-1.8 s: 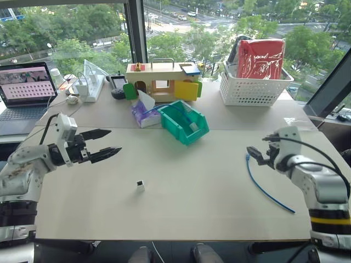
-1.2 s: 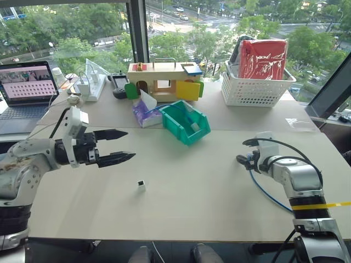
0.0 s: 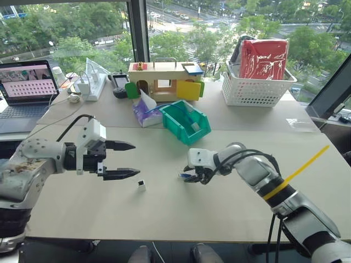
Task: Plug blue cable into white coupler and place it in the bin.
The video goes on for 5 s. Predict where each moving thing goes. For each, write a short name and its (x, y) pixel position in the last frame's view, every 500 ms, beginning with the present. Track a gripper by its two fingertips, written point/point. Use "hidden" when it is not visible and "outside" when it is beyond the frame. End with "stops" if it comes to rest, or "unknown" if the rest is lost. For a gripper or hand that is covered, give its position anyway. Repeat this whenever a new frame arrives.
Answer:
blue ethernet cable: (214, 169) (214, 169) (214, 169) (214, 169) (214, 168) (215, 158) (230, 162) (222, 160) (218, 161) (221, 165) (224, 166)
left gripper: (136, 147)/(140, 172) (153, 152)/(156, 176) (177, 158)/(178, 181) (188, 167)/(189, 188) (188, 169)/(188, 177) (196, 161)/(198, 165) (205, 170)/(207, 176) (199, 166)/(201, 173) (199, 166)/(202, 171) (201, 170)/(204, 175) (203, 171)/(207, 176)
right gripper: (184, 181)/(184, 170) (191, 183)/(192, 161) (200, 175)/(209, 157) (210, 170)/(224, 154) (209, 167)/(222, 151) (204, 167)/(208, 165) (211, 174)/(214, 171) (200, 168)/(202, 166) (208, 170)/(210, 167) stops

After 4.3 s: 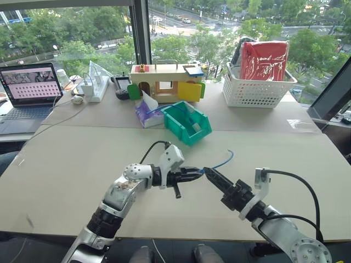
blue ethernet cable: (219, 164) (223, 165) (226, 166) (238, 150) (227, 129) (218, 117) (218, 116) (220, 116) (221, 116) (222, 118) (231, 121)
white coupler: (142, 186) hidden hidden (142, 186) (142, 186) (142, 186) (142, 186) (142, 186) (142, 186) (144, 187) (155, 186)
left gripper: (200, 169)/(203, 174) (202, 170)/(205, 176) (205, 171)/(208, 177) (190, 140)/(201, 157) (128, 123)/(148, 135) (110, 167)/(133, 175) (119, 180)/(142, 186) (130, 183)/(154, 188) (136, 180)/(159, 185) (140, 182)/(158, 185) (155, 183)/(165, 187)
right gripper: (203, 170)/(205, 167) (206, 171)/(207, 168) (208, 172)/(209, 169) (220, 155)/(220, 152) (208, 142)/(209, 138) (202, 139)/(202, 136) (201, 139)/(202, 136) (202, 139)/(202, 136) (202, 139)/(203, 136) (203, 140)/(203, 137) (209, 141)/(210, 138)

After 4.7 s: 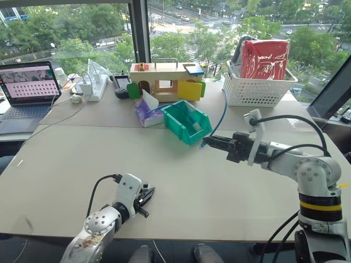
blue ethernet cable: (222, 120) (237, 121) (252, 122) (261, 121) (257, 120) (253, 119) (250, 119) (250, 118) (232, 137) (214, 152) (211, 155)
white coupler: (145, 188) (162, 185) (179, 182) (189, 180) (189, 180) (189, 180) (189, 180) (189, 180) (187, 179) stops
left gripper: (142, 185)/(155, 187) (163, 182)/(171, 187) (184, 180)/(186, 187) (196, 179)/(196, 188) (189, 178)/(193, 192) (182, 176)/(189, 195) (182, 174)/(192, 194) (188, 171)/(197, 190) (185, 176)/(192, 182) (182, 175)/(188, 182) (183, 177)/(189, 184)
right gripper: (203, 141)/(203, 138) (214, 141)/(214, 138) (225, 141)/(225, 138) (232, 140)/(232, 136) (228, 139)/(229, 135) (225, 138)/(225, 135) (222, 138)/(223, 135) (222, 138)/(223, 134) (209, 153)/(209, 150) (194, 167)/(195, 163) (192, 170)/(193, 166)

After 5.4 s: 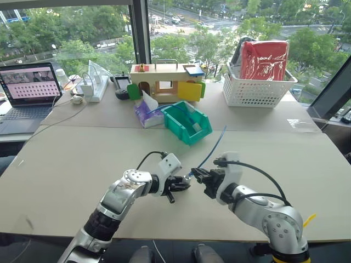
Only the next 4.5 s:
blue ethernet cable: (209, 155) (209, 155) (207, 155) (204, 155) (204, 156) (204, 157) (216, 163) (214, 108) (204, 100) (194, 107)
white coupler: (185, 181) (186, 181) (186, 182) (187, 183) (191, 187) (189, 190) (197, 189) (200, 133) (201, 125) (201, 131)
left gripper: (184, 178)/(190, 186) (185, 179)/(191, 187) (184, 179)/(191, 187) (185, 180)/(192, 188) (189, 184)/(196, 192) (187, 187)/(194, 194) (188, 181)/(201, 194) (181, 195)/(192, 213) (162, 177)/(175, 193) (141, 150)/(157, 162)
right gripper: (191, 172)/(192, 168) (192, 173)/(193, 169) (191, 173)/(192, 170) (190, 174)/(190, 171) (193, 178)/(194, 175) (192, 180)/(193, 177) (203, 179)/(204, 176) (205, 122)/(206, 119) (206, 105)/(214, 98) (208, 101)/(224, 89)

